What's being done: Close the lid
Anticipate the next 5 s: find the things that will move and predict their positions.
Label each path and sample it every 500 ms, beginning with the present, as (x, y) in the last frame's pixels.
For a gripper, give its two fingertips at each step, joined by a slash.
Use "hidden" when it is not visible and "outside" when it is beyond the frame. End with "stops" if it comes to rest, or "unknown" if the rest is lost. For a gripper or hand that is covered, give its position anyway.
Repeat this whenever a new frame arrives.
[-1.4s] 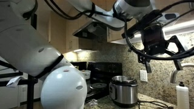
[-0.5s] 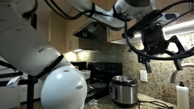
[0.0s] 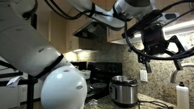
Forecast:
gripper: (180, 70)/(152, 73) (191, 82)/(160, 82) outside outside outside outside outside outside stops

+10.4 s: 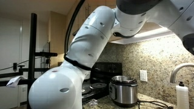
black pressure cooker lid: hidden hidden hidden hidden hidden hidden (184, 103) (180, 102) (175, 105) (167, 103) (161, 98)
gripper: outside outside outside outside outside outside outside (193, 91)/(192, 92) (191, 95)/(190, 97) (168, 91)/(167, 92) (152, 79)/(151, 80)

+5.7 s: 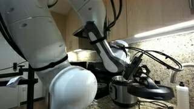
black pressure cooker lid: (151, 90) (162, 96) (158, 93) (141, 84) (128, 82) (123, 80) (122, 79) (123, 78) stops
gripper: (151, 79)/(151, 80) (166, 83)/(165, 84) (163, 80)/(162, 82) (144, 72)/(144, 73) (130, 73)/(129, 73) (124, 71)/(124, 71) (123, 70)/(123, 71) (124, 69)/(124, 70) (124, 69)/(124, 70) (125, 70)/(125, 70) (126, 70)/(125, 70)

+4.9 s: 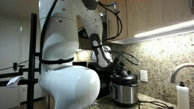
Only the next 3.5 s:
gripper: (126, 70)/(125, 70) (128, 68)/(127, 70) (130, 65)/(127, 71) (126, 64)/(122, 71) (122, 64)/(118, 71) (121, 58)/(117, 65) (121, 62)/(114, 68) (122, 51)/(112, 57)

